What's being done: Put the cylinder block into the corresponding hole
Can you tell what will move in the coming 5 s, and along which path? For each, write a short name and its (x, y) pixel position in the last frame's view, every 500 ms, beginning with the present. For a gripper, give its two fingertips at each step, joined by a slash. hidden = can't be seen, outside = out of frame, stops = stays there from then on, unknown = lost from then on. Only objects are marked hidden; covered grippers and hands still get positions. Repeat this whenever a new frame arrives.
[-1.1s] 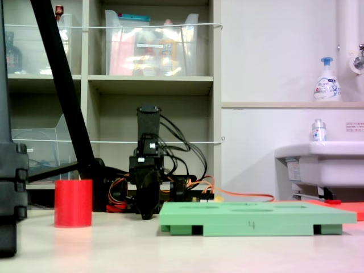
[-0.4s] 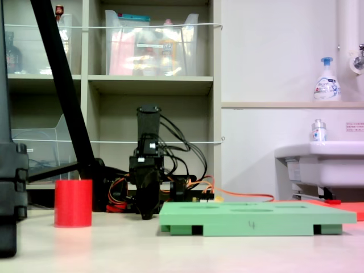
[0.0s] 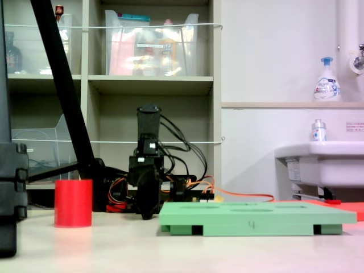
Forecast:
red cylinder block: (73, 203) (73, 203) (73, 203) (73, 203) (71, 203) (68, 203) (66, 203) (87, 154) (158, 106) (236, 161) (258, 182)
black robot gripper: (145, 218)/(148, 218) (111, 160)/(115, 161) (89, 163)/(115, 159) (70, 182)/(104, 179) (56, 192)/(87, 190) (50, 195)/(79, 193) (48, 197)/(75, 196) (65, 148)/(100, 145) (133, 100)/(181, 97) (215, 152)/(262, 153) (239, 174)/(284, 175)

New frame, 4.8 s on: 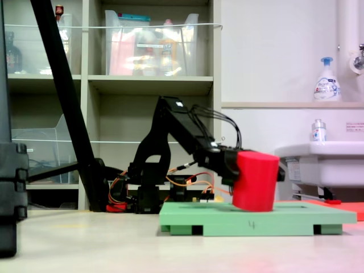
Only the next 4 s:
red cylinder block: (255, 181) (262, 182) (257, 191) (253, 200) (250, 206) stops
black robot gripper: (236, 173)/(282, 175) (242, 174)/(287, 176) (227, 182)/(281, 184) (213, 189)/(275, 192) (194, 195)/(250, 198) (169, 198)/(196, 200) (149, 203)/(153, 203) (144, 213)/(148, 213) (142, 218)/(145, 218)

